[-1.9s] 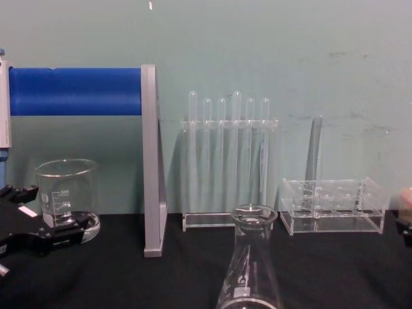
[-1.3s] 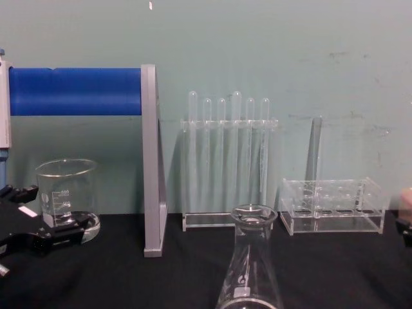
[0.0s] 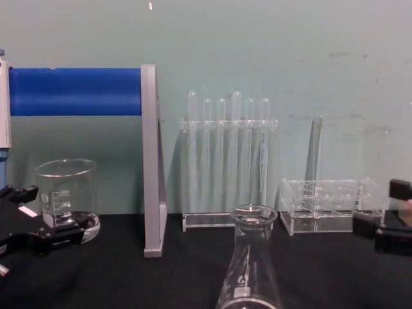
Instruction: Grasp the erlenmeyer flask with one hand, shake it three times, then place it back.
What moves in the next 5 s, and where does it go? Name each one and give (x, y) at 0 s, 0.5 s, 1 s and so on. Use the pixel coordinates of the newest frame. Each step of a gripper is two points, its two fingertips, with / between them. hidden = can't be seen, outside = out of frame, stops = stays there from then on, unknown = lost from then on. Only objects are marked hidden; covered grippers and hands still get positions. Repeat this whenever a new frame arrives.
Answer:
robot's right gripper: (358, 219)/(395, 185) (324, 244)/(354, 207) (296, 261)/(324, 225) (268, 260)/(295, 226) (244, 253)/(273, 221) (232, 248)/(261, 217) (229, 250)/(257, 218) (230, 251)/(258, 218) (230, 250)/(258, 218) (231, 249)/(257, 219) (237, 241)/(251, 225)

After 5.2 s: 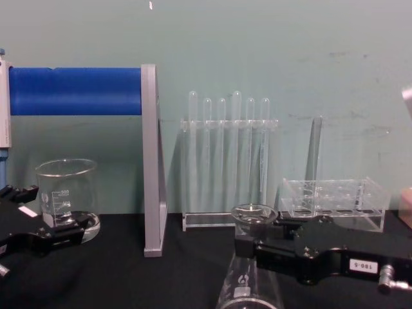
glass erlenmeyer flask: (250, 283) (255, 258) (293, 228) (353, 195) (391, 169) (339, 176) (314, 178) (290, 179) (358, 172) (406, 167) (321, 180)
robot's right gripper: (238, 240)/(250, 226) (240, 228)/(253, 215) (283, 143)/(301, 136) (355, 116)/(377, 111) (401, 119)/outside (339, 125)/(360, 119) (209, 146)/(228, 135) (229, 136)/(247, 127) (356, 116)/(377, 111) outside (320, 124)/(341, 119)

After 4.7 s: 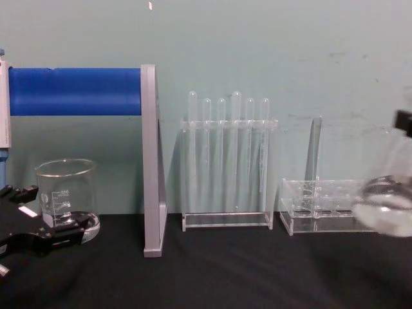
glass erlenmeyer flask: (404, 168) (266, 187) (208, 198) (293, 178) (359, 174) (411, 175) (307, 189) (237, 198) (304, 188) (372, 178) (390, 175)
robot's right gripper: (401, 117)/outside (264, 132)/(284, 125) (196, 140)/(216, 130) (286, 125)/(306, 119) outside outside (284, 138)/(303, 132) (212, 146)/(231, 137) (294, 128)/(314, 122) outside (402, 125)/outside

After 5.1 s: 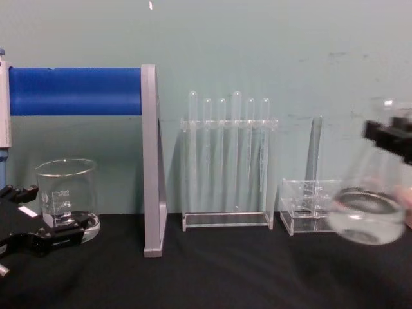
glass erlenmeyer flask: (375, 177) (298, 189) (278, 198) (259, 207) (254, 229) (254, 250) (255, 265) (257, 273) (258, 277) stops
robot's right gripper: (374, 127)/(397, 122) (258, 142)/(277, 134) (243, 146)/(262, 137) (247, 155)/(266, 146) (242, 177)/(260, 167) (240, 201)/(257, 190) (242, 218)/(258, 206) (242, 229)/(257, 216) (244, 233)/(259, 219) stops

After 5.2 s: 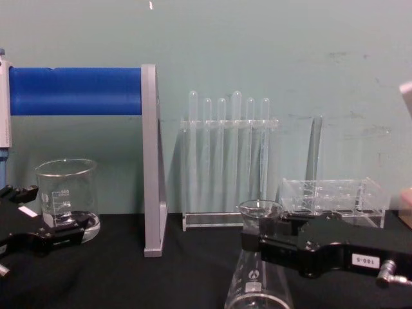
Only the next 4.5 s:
robot's right gripper: (245, 234)/(260, 221) (245, 234)/(260, 221) (238, 241)/(266, 216) (236, 244)/(269, 214) (242, 244)/(275, 214) (271, 255)/(302, 221) (329, 249)/(363, 217) (342, 221)/(385, 205) (311, 232)/(355, 218) (300, 236)/(343, 222)

